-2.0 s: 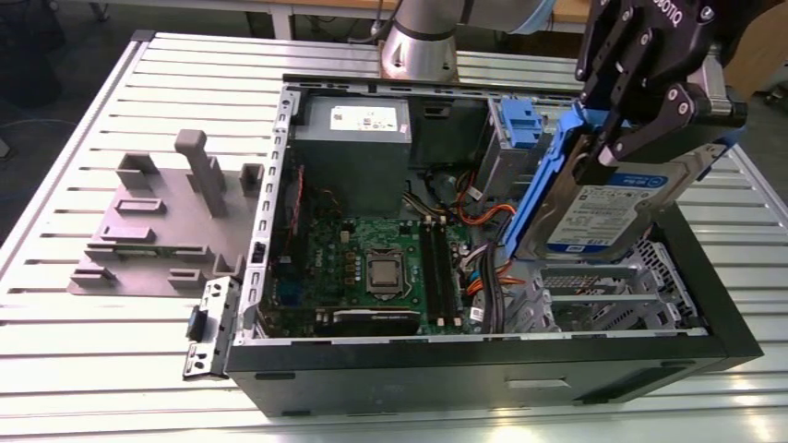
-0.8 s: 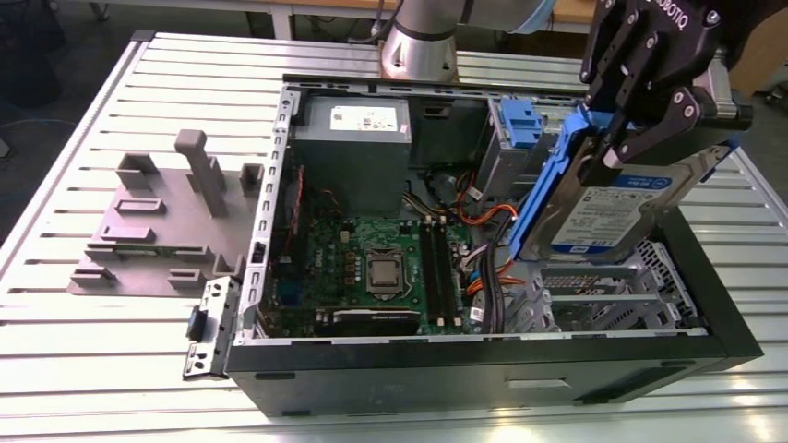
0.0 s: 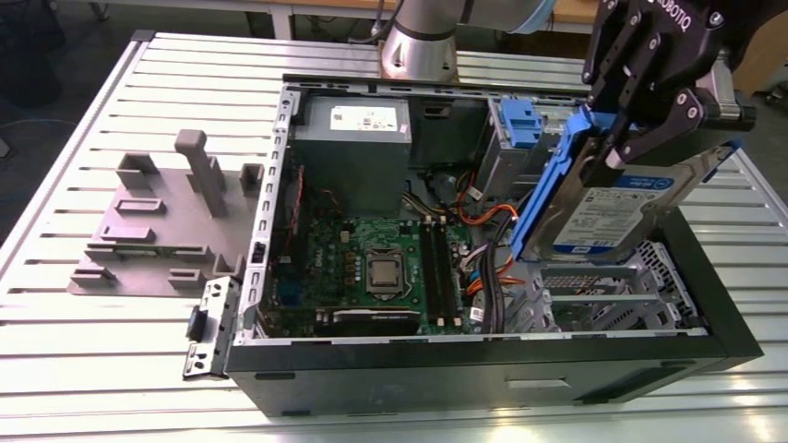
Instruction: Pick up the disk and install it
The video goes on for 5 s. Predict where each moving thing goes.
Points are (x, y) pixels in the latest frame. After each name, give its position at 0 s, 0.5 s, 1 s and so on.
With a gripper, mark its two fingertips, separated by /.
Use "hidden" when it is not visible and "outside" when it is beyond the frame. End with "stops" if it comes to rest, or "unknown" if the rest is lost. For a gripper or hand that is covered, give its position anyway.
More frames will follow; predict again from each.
hard disk in blue caddy: (614, 194) (616, 195) (619, 195) (623, 196) (627, 198) (630, 201) (632, 204) (634, 206) stops
gripper: (584, 154)/(596, 180) (586, 154)/(597, 180) (590, 155)/(601, 181) (594, 156)/(606, 182) (599, 158)/(611, 184) (602, 161)/(614, 187) (604, 165)/(617, 192) (607, 168)/(619, 194) stops

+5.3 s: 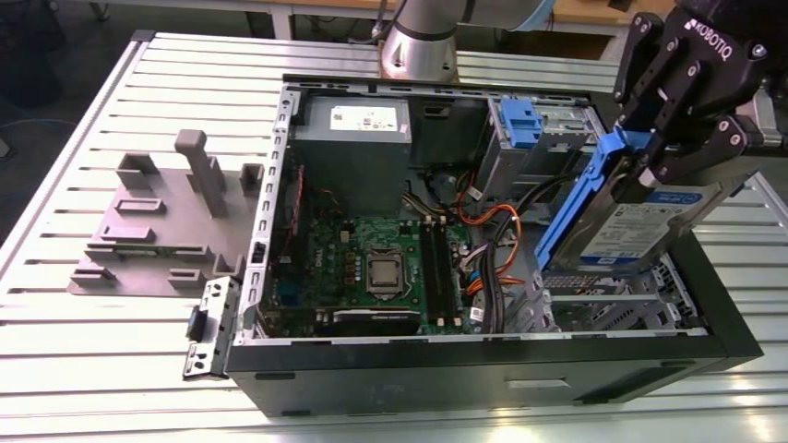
hard disk in blue caddy: (642, 209) (647, 210) (650, 211) (652, 214) (652, 218) (651, 222) (650, 226) (648, 230) (647, 233) stops
gripper: (613, 169)/(626, 196) (619, 170)/(632, 196) (624, 171)/(637, 198) (625, 175)/(638, 202) (625, 178)/(638, 205) (624, 182)/(637, 210) (624, 188)/(637, 215) (622, 191)/(635, 219) (620, 193)/(633, 221) stops

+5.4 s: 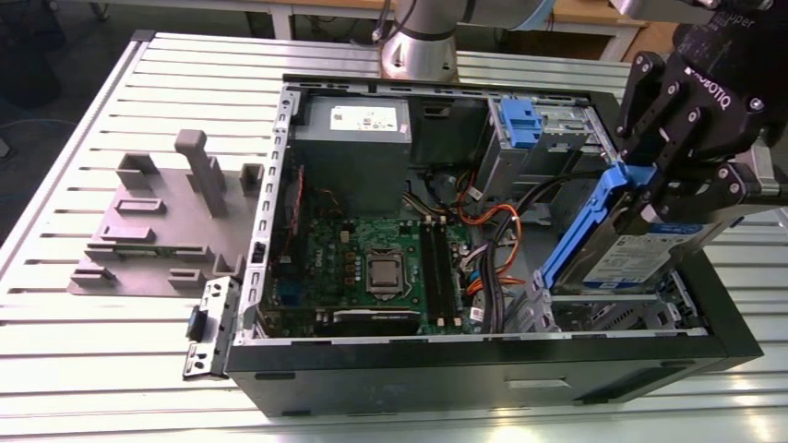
hard disk in blue caddy: (643, 239) (640, 242) (636, 245) (633, 249) (630, 252) (627, 254) (625, 258) (621, 260) (619, 263) (616, 265) (614, 267)
gripper: (616, 199)/(628, 227) (613, 203)/(625, 231) (610, 207)/(622, 234) (608, 210)/(619, 238) (605, 214)/(617, 241) (603, 217)/(614, 244) (601, 220)/(612, 247) (599, 224)/(609, 250) (597, 227)/(607, 254) (595, 230)/(605, 256) (593, 233)/(603, 259)

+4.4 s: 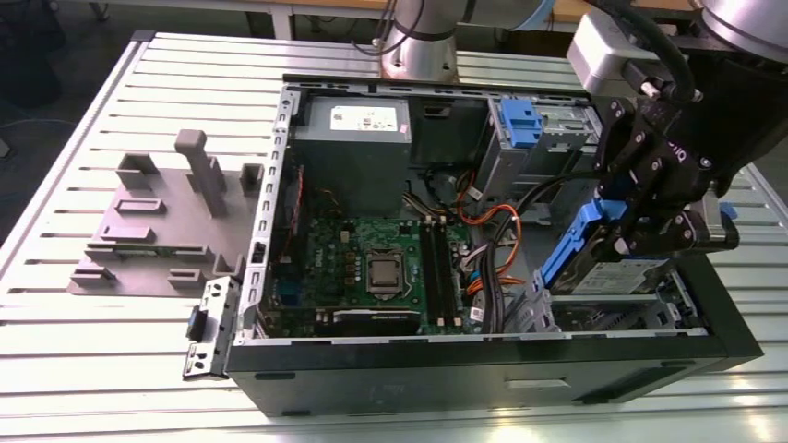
hard disk in blue caddy: (617, 265) (615, 267) (612, 269) (611, 271) (610, 272) (609, 273) (608, 274) (607, 274) (604, 277) (601, 280) (597, 283)
gripper: (595, 229)/(605, 256) (593, 232)/(603, 259) (591, 235)/(601, 262) (590, 237)/(600, 264) (590, 237)/(599, 264) (590, 237)/(599, 264) (589, 238)/(599, 264) (587, 241)/(596, 267) (584, 244)/(593, 270) (581, 248)/(590, 274) (579, 251)/(587, 277)

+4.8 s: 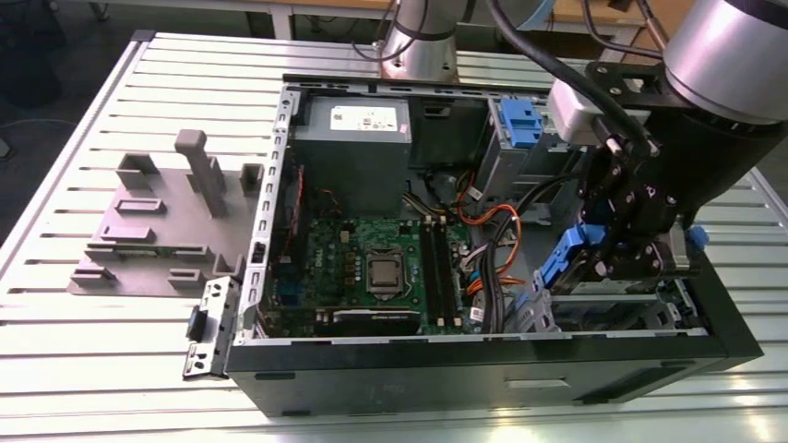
hard disk in blue caddy: (598, 282) (596, 284) (593, 288) (586, 295) (576, 305) stops
gripper: (580, 250)/(588, 276) (577, 252)/(586, 278) (577, 253)/(586, 279) (576, 249)/(587, 282) (576, 250)/(587, 283) (577, 257)/(583, 277) (579, 267)/(580, 268) (579, 267)/(579, 268) (579, 268)/(579, 268) (579, 268)/(579, 268) (585, 268)/(586, 268)

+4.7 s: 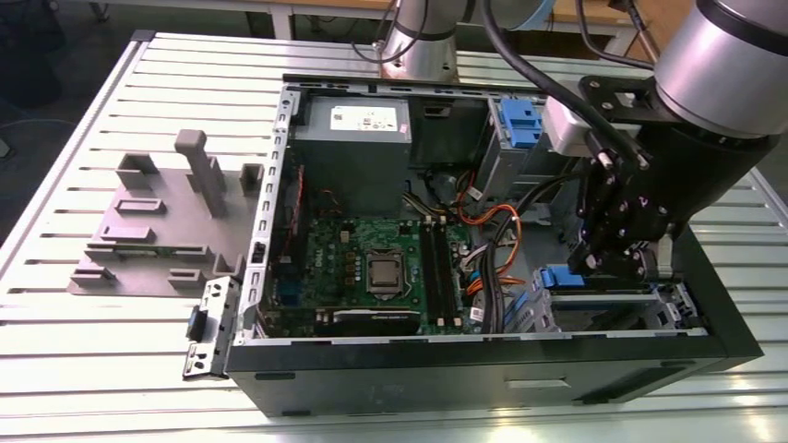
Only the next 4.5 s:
gripper: (580, 268)/(580, 268) (593, 268)/(593, 269) (612, 268)/(612, 269) (620, 268)/(620, 269) (624, 264)/(624, 265) (636, 263)/(636, 264) (647, 263)/(647, 264) (652, 260)/(653, 261) (656, 255)/(656, 256) (657, 249)/(657, 249)

